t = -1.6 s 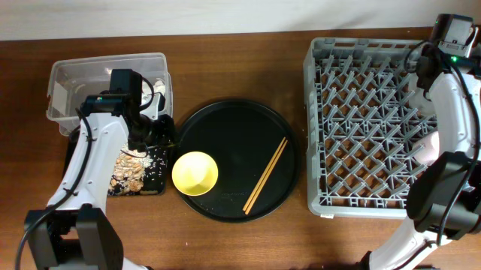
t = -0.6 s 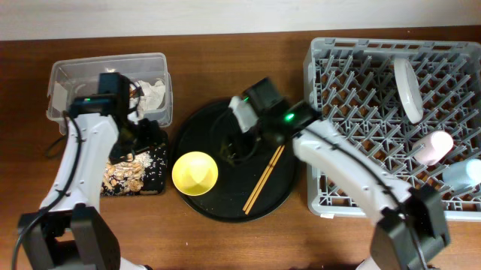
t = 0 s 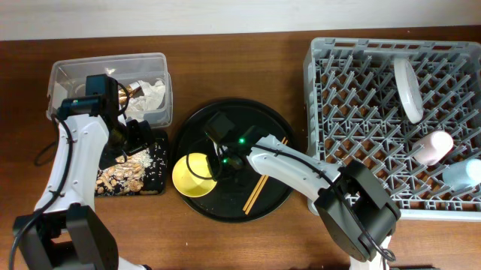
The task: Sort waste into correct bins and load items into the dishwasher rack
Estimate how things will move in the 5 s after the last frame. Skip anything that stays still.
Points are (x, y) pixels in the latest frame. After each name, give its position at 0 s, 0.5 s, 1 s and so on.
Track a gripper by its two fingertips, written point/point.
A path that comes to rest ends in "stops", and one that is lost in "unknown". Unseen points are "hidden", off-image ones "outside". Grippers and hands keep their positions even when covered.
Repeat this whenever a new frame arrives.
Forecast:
yellow bowl: (195, 175) (221, 146) (302, 108) (391, 81) (372, 88) (358, 100) (343, 109) stops
wooden chopstick: (267, 177) (267, 177) (267, 177) (267, 177) (267, 177) (267, 177) (267, 177) (269, 177) (273, 169) (296, 158) (326, 162)
wooden chopstick: (265, 174) (265, 174) (265, 174) (265, 174) (265, 174) (265, 174) (265, 174) (249, 166) (234, 158) (229, 154) (229, 154)
robot's right gripper: (216, 174)/(221, 173) (219, 173)/(219, 173) (357, 84)/(357, 84) (398, 87)/(398, 87) (383, 96)/(383, 96) (349, 113)/(368, 114) (257, 161)/(275, 160) (267, 176)/(277, 178) (271, 179)/(272, 179) (322, 146)/(322, 146) (322, 151)/(329, 151)

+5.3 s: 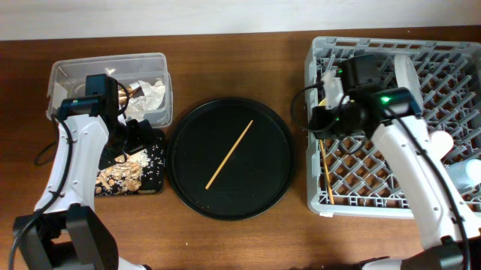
wooden chopstick: (229, 154) (229, 154) (232, 159) (234, 163) (255, 159) (304, 143) (321, 146) (322, 150) stops
robot's left gripper: (118, 162)/(153, 145) (118, 162)/(153, 145) (118, 162)/(153, 145) (118, 162)/(153, 145) (118, 162)/(153, 145) (118, 162)/(153, 145) (118, 162)/(153, 145) (124, 158)/(159, 143) (150, 156)/(187, 153) (145, 157)/(184, 155) (132, 172)/(174, 172)
robot's right gripper: (307, 128)/(318, 127) (228, 150)/(246, 150) (214, 123)/(249, 125) (225, 151)/(255, 152) (236, 166)/(239, 167) (277, 137)/(278, 136) (331, 135)/(334, 135) (327, 129)/(338, 130) (335, 131)/(350, 132) (342, 156)/(365, 155) (335, 175)/(372, 175)

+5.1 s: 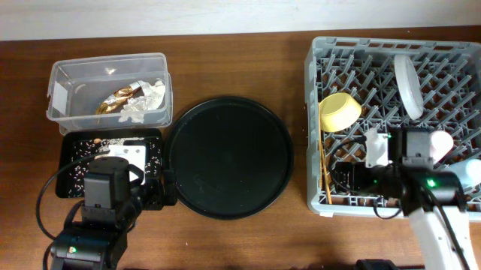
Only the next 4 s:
robot's left gripper: (132, 172)/(174, 172) (132, 172)/(174, 172) (132, 172)/(174, 172) (132, 172)/(174, 172) (121, 175)/(165, 173) (126, 170)/(166, 169) stops
robot's right gripper: (332, 176)/(369, 176) (352, 172)/(395, 170) (341, 158)/(383, 152) (333, 166)/(372, 161) stops

